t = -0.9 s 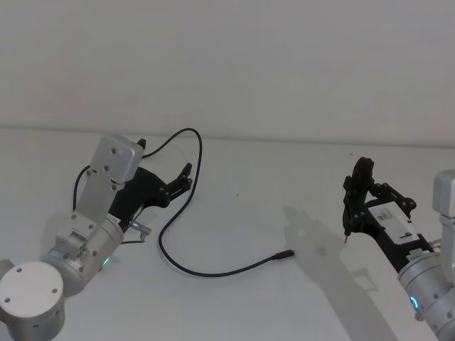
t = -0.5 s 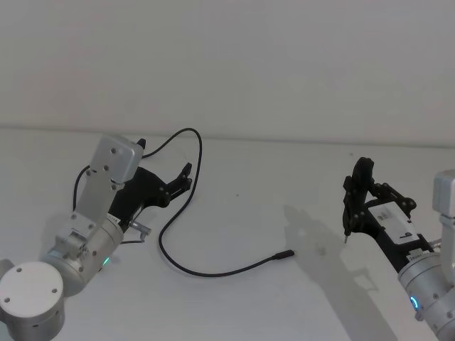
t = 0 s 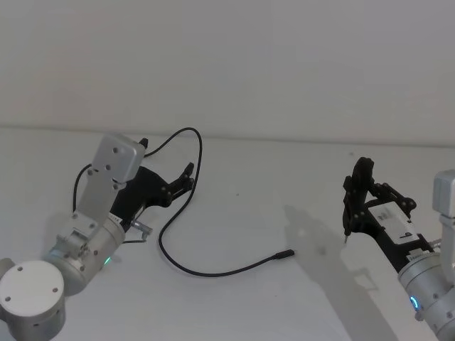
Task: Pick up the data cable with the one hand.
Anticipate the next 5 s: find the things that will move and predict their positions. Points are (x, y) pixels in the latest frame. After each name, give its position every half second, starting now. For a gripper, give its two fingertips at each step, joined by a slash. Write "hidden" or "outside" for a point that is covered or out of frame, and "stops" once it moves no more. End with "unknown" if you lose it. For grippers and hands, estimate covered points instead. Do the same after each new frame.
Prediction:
left gripper: (145, 140)/(191, 164) (169, 143)/(213, 173) (193, 165)/(227, 204) (212, 189)/(236, 234) (219, 206)/(241, 251) (226, 219)/(246, 264) (230, 224)/(250, 269) (231, 229)/(252, 272) (232, 231)/(252, 272) (236, 238)/(250, 265) (238, 246)/(243, 255)

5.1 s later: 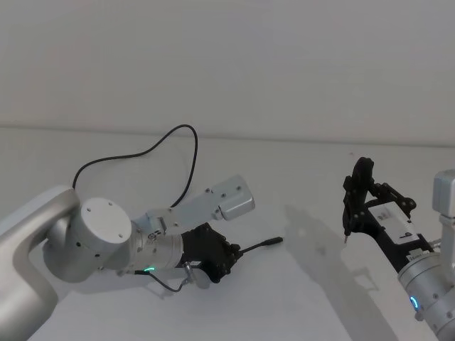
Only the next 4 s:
black data cable: (167, 199) (166, 198) (169, 192) (170, 186) stops
black tester pen: (356, 195) (356, 195) (358, 170) (357, 144) (351, 131) (344, 125) (335, 121) (327, 116) (323, 118)
left gripper: (239, 248)/(242, 254) (239, 246)/(242, 251) (242, 224)/(246, 229) (241, 206)/(244, 213) (239, 199)/(243, 206) (239, 196)/(242, 202) stops
right gripper: (348, 179)/(369, 180) (348, 179)/(369, 180) (350, 153)/(371, 156) (350, 127)/(370, 131) (346, 112)/(365, 118) (339, 105)/(357, 113) (331, 102)/(349, 109) (323, 97)/(341, 105) (318, 98)/(337, 106)

